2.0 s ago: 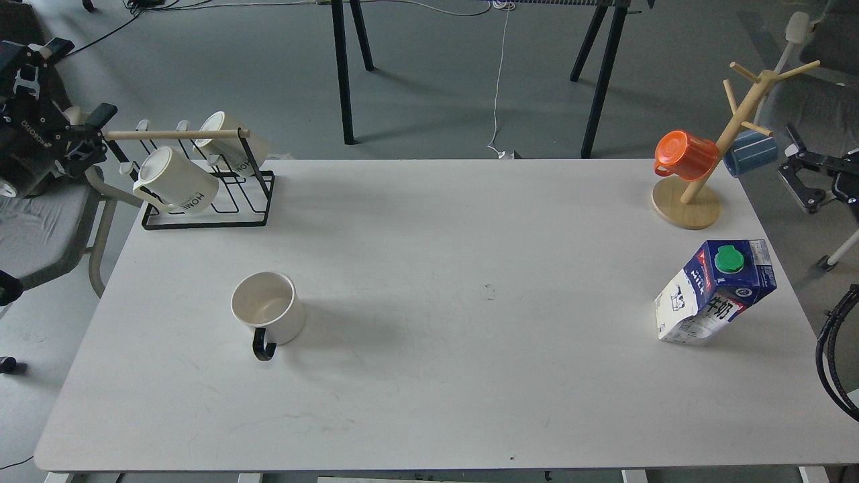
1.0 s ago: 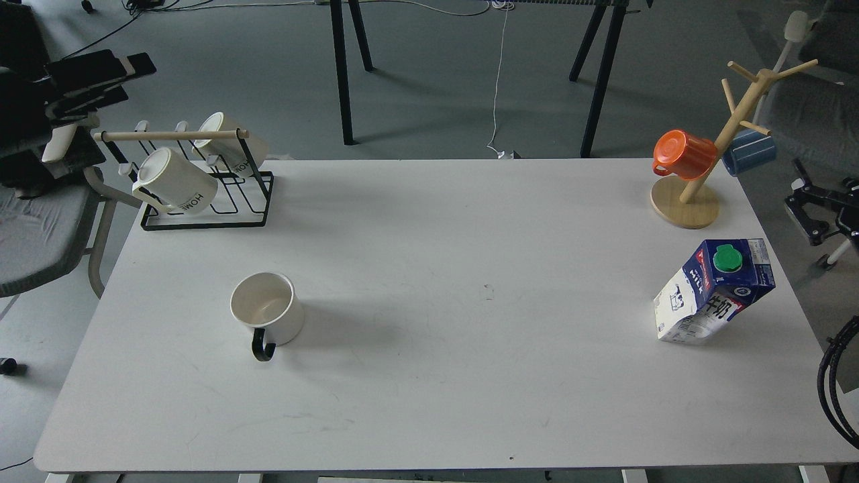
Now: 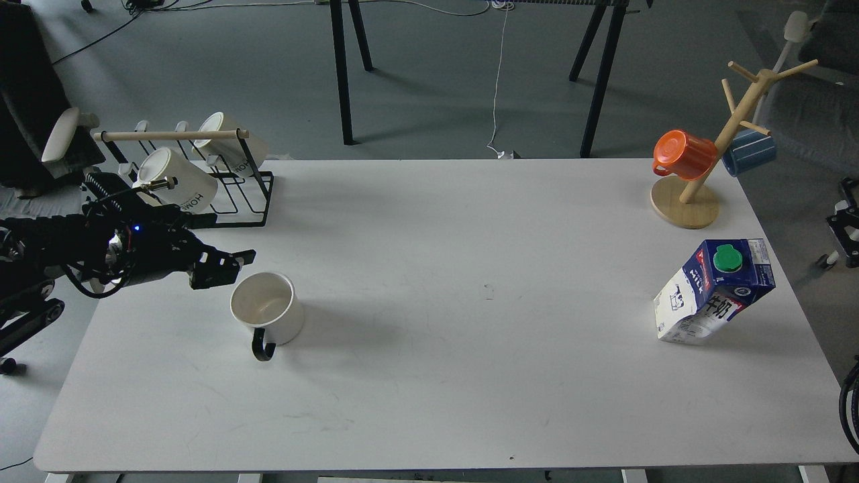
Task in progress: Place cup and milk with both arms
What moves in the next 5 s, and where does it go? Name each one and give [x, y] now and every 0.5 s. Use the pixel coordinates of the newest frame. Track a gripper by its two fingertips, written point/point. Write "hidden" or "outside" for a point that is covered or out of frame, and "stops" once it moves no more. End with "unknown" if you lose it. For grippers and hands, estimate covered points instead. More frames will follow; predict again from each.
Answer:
white mug with black handle: [267, 313] [267, 313] [266, 314] [267, 306] [303, 304] [360, 273] [421, 318] [447, 324] [454, 321] stops
robot's left gripper: [249, 251]/[212, 218] [259, 280]/[224, 249] [260, 304]/[229, 276] [260, 287]/[260, 287] [272, 280]/[272, 280] [349, 236]/[349, 236] [427, 290]/[427, 289] [450, 295]/[449, 293] [459, 299]/[444, 273] [457, 191]/[428, 188] outside/[298, 19]
robot's right gripper: outside/[844, 184] outside/[844, 176] outside/[844, 180] outside/[840, 186] outside/[839, 193] outside/[855, 188] outside outside outside outside outside/[829, 343]

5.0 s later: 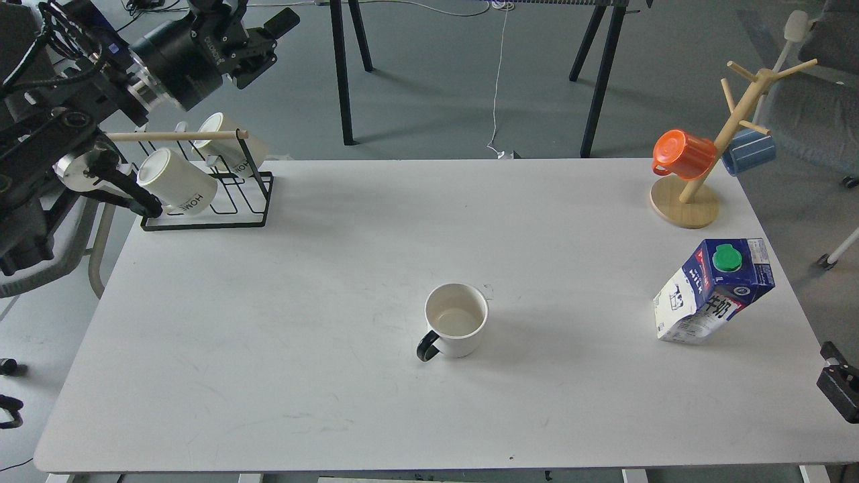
blue and white milk carton: [713, 290] [713, 290] [713, 290] [713, 290] [713, 290] [704, 285] [678, 258] [604, 211] [550, 258] [537, 283] [534, 284]
robot's left gripper: outside/[296, 19] outside/[305, 45] [297, 9]/[310, 58] [295, 32]/[308, 79] [293, 43]/[305, 89] [287, 60]/[299, 105] [286, 73]/[298, 117] [295, 83]/[306, 126] [288, 94]/[298, 136] [285, 96]/[294, 139] [280, 98]/[290, 141]
robot's right gripper: outside/[827, 346] [773, 327]/[713, 332] [734, 334]/[676, 338] [738, 312]/[680, 316] [729, 303]/[672, 304] [695, 288]/[679, 288] [689, 249]/[677, 249] [590, 222]/[579, 225] [550, 264]/[538, 266] [541, 287]/[523, 291] [557, 296]/[505, 309]

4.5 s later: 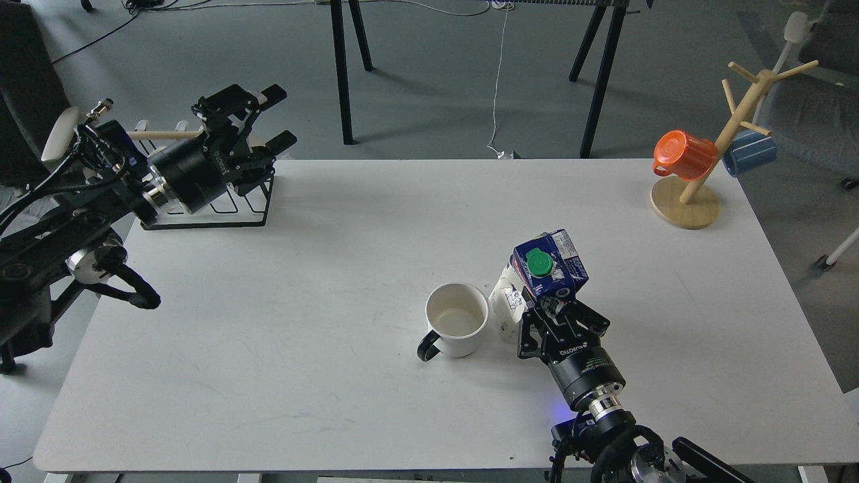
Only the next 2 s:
robot's left gripper: [285, 96]/[294, 139] [280, 98]/[290, 141] [280, 100]/[290, 142] [285, 101]/[294, 144] [259, 119]/[266, 161]
robot's right gripper: [541, 287]/[523, 292] [556, 295]/[505, 309] [555, 315]/[503, 331] [646, 339]/[588, 360] [833, 172]/[753, 203]

